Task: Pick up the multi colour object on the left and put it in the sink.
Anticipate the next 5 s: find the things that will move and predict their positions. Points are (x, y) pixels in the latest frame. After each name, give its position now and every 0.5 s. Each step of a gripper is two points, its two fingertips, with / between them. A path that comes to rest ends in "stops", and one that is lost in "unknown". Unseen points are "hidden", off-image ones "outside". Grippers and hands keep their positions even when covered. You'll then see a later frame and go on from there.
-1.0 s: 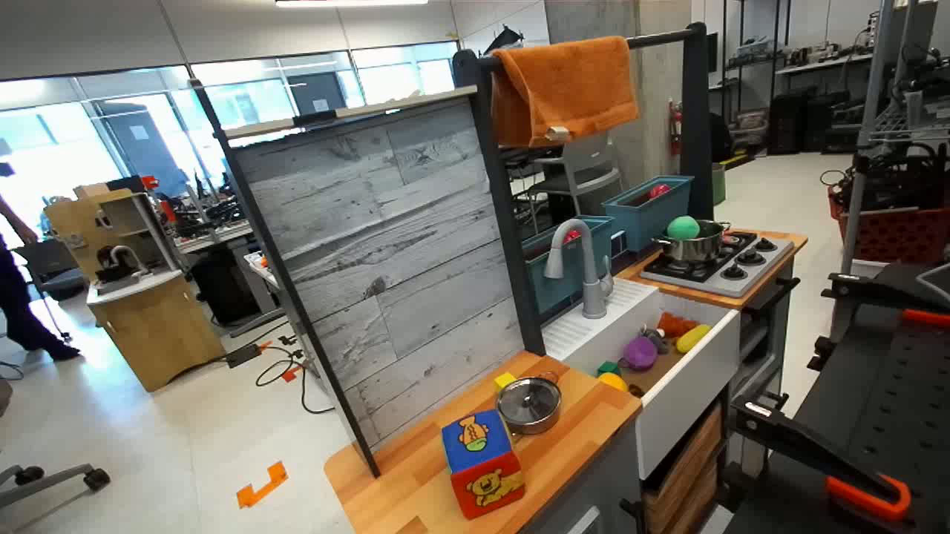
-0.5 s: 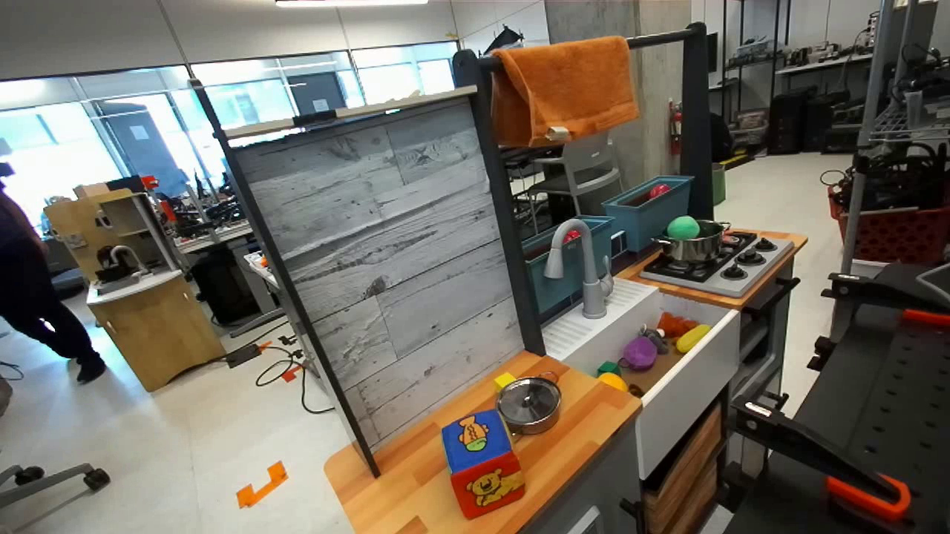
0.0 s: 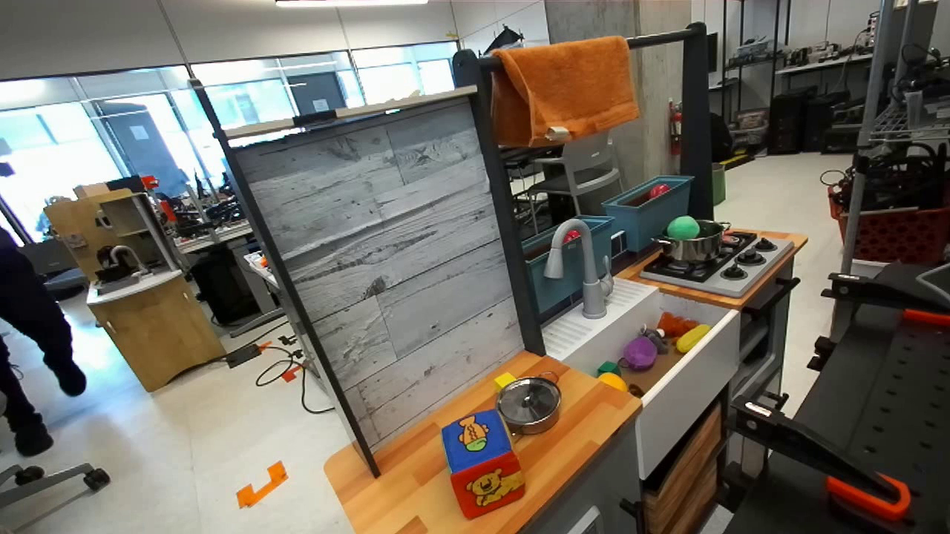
multicoloured soft cube: (482, 464) (482, 464) (482, 464) (482, 464) (482, 464) (482, 464) (482, 464) (482, 464) (482, 463) (479, 454) (476, 445)
gripper: outside outside outside outside outside (611, 152)/(524, 153) (578, 232)/(500, 238) (582, 283)/(508, 291) (571, 343)/(500, 351) (549, 396)/(481, 406) (523, 415)/(470, 426)

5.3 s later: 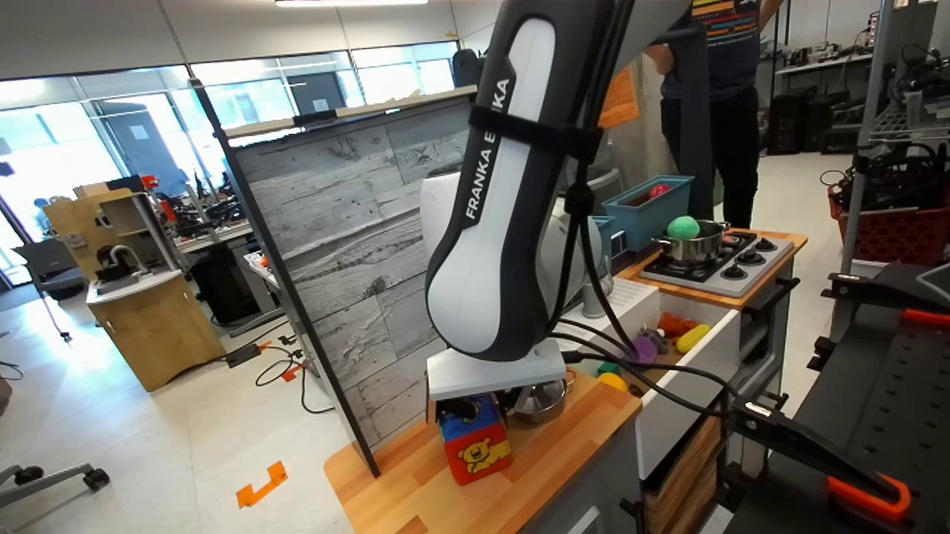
multicoloured soft cube: (473, 439) (458, 438) (442, 436) (476, 339) (517, 254) (586, 197) (642, 180) (667, 242) (676, 320) (671, 331) (667, 343)
gripper: (497, 413)/(468, 418) (477, 409)/(477, 409) (462, 379)/(462, 379) (470, 308)/(470, 308) (499, 213)/(499, 213) (582, 156)/(582, 156) (640, 140)/(640, 140) (665, 159)/(656, 165) (668, 150)/(630, 175) (669, 148)/(618, 185) (670, 148)/(619, 184)

